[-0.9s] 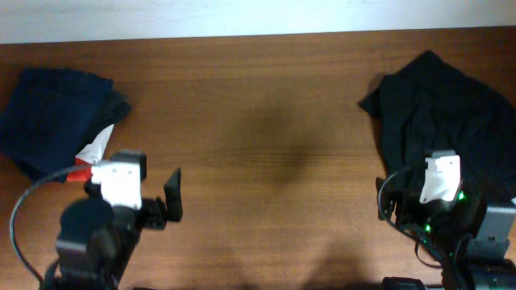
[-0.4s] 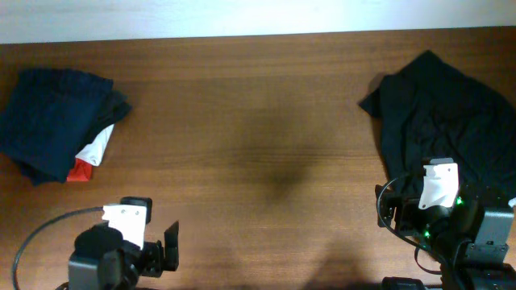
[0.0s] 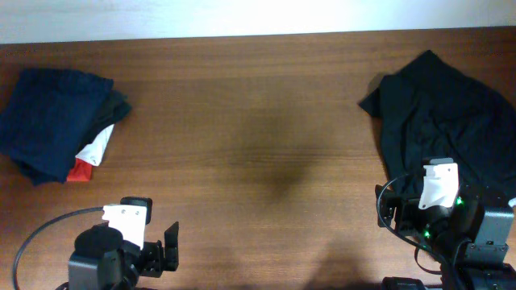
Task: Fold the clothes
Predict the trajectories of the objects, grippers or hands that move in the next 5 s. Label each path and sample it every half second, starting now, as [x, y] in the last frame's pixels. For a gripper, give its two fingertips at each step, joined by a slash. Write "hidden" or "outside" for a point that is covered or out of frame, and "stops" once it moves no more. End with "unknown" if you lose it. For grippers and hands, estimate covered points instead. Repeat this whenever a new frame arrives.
robot's left gripper: [128, 222]/[177, 226] [128, 222]/[177, 226] [127, 222]/[177, 226] [128, 222]/[177, 226] [127, 222]/[177, 226] [125, 222]/[175, 225] [120, 197]/[165, 192] [131, 186]/[175, 184] stops
robot's right gripper: [377, 188]/[424, 184] [379, 182]/[429, 173] [359, 173]/[404, 164] [357, 179]/[400, 173] stops

